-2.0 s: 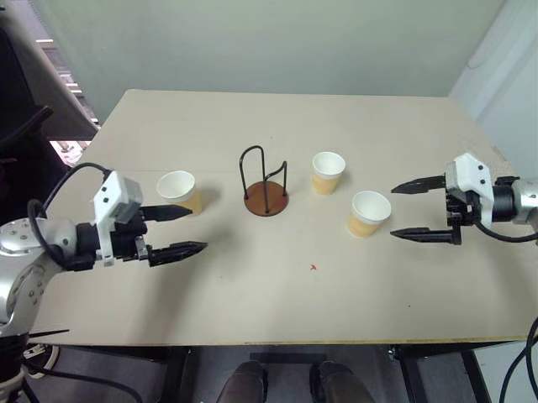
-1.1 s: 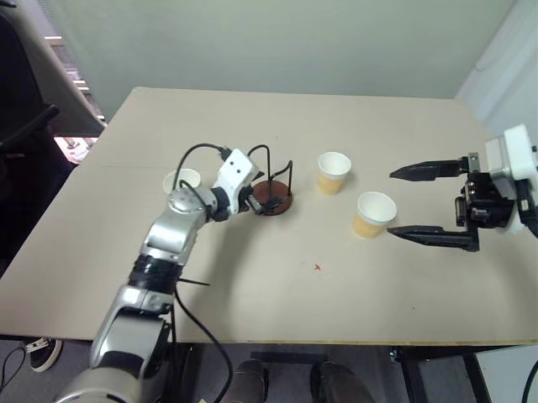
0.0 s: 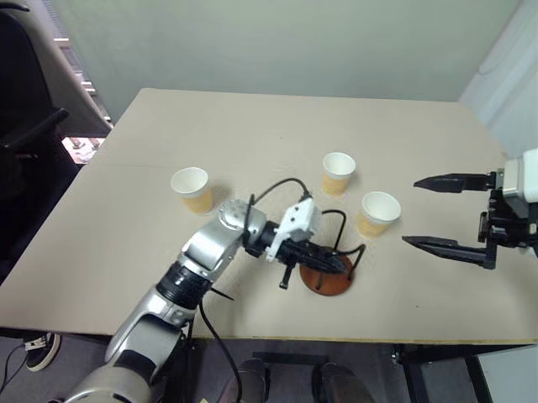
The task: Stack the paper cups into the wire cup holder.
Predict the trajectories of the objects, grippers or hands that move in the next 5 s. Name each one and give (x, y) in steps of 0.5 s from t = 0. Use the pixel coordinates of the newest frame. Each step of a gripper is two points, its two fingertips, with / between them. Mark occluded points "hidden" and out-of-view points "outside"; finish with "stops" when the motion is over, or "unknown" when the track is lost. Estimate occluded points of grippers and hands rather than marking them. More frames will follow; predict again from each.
paper cup with tan sleeve: (377, 214) (375, 213) (377, 214) (375, 213) (377, 215) (378, 222) (346, 213) (331, 254) stops
paper cup with tan sleeve: (192, 191) (190, 191) (190, 191) (187, 191) (187, 191) (187, 192) (182, 192) (182, 192) (179, 193) (181, 193) (187, 192)
paper cup with tan sleeve: (338, 174) (335, 174) (337, 174) (335, 173) (335, 173) (334, 173) (330, 171) stops
left gripper: (343, 264)/(346, 270) (335, 254)/(337, 271) (327, 246)/(325, 291) (271, 178)/(277, 226) (269, 183)/(276, 231) (268, 190)/(272, 238) (270, 198)/(272, 245) (261, 197)/(265, 243) (188, 159)/(202, 199) (181, 189)/(191, 222) (195, 199)/(198, 204)
right gripper: (413, 185)/(402, 238) (415, 185)/(403, 238) (404, 190)/(395, 239) (388, 195)/(383, 235) (376, 216)/(372, 243) (386, 225)/(376, 238) (356, 216)/(345, 230) (340, 227)/(346, 256) (385, 111)/(381, 170) (372, 140)/(370, 196) (377, 145)/(373, 200)

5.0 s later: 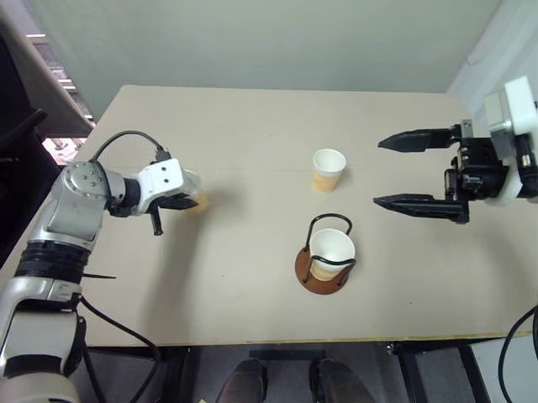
paper cup with tan sleeve: (187, 192) (297, 173) (344, 199) (340, 221) (342, 249) (337, 248) (333, 247) (327, 242) stops
paper cup with tan sleeve: (328, 170) (332, 170) (336, 170) (340, 170) (340, 170) (333, 169) (328, 168) (324, 168) (324, 168) (314, 165) (343, 163)
left gripper: (195, 199)/(198, 204) (287, 174)/(298, 196) (334, 204)/(338, 225) (333, 218)/(330, 241) (368, 201)/(330, 242) (287, 191)/(279, 228) (236, 189)/(247, 224) (230, 193)/(244, 229) (226, 194)/(241, 229) (224, 196)/(240, 232) (258, 187)/(265, 232)
right gripper: (377, 145)/(373, 200) (396, 156)/(397, 223) (413, 159)/(406, 228) (417, 160)/(405, 228) (419, 160)/(406, 228) (382, 133)/(362, 175) (349, 129)/(328, 154) (332, 151)/(315, 175) (320, 157)/(303, 181) (313, 162)/(304, 168) (352, 159)/(340, 173)

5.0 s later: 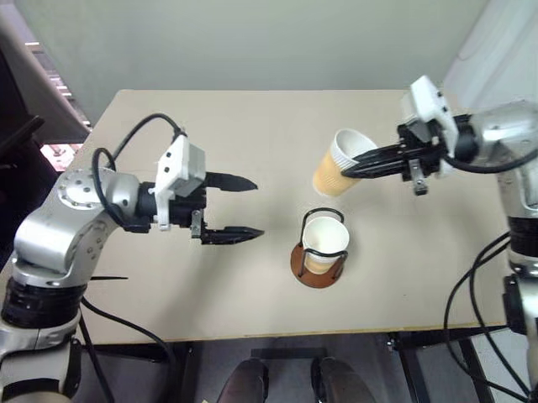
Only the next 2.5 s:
paper cup with tan sleeve: (343, 163) (353, 187) (342, 196) (327, 224) (322, 235) (317, 234)
left gripper: (258, 187)/(265, 232) (253, 199)/(256, 241) (217, 191)/(222, 231) (219, 191)/(224, 231) (201, 184)/(209, 223) (174, 176)/(186, 215)
right gripper: (352, 159)/(340, 173) (357, 188)/(348, 201) (347, 198)/(340, 212) (341, 192)/(346, 233) (392, 167)/(394, 215) (425, 153)/(426, 203)

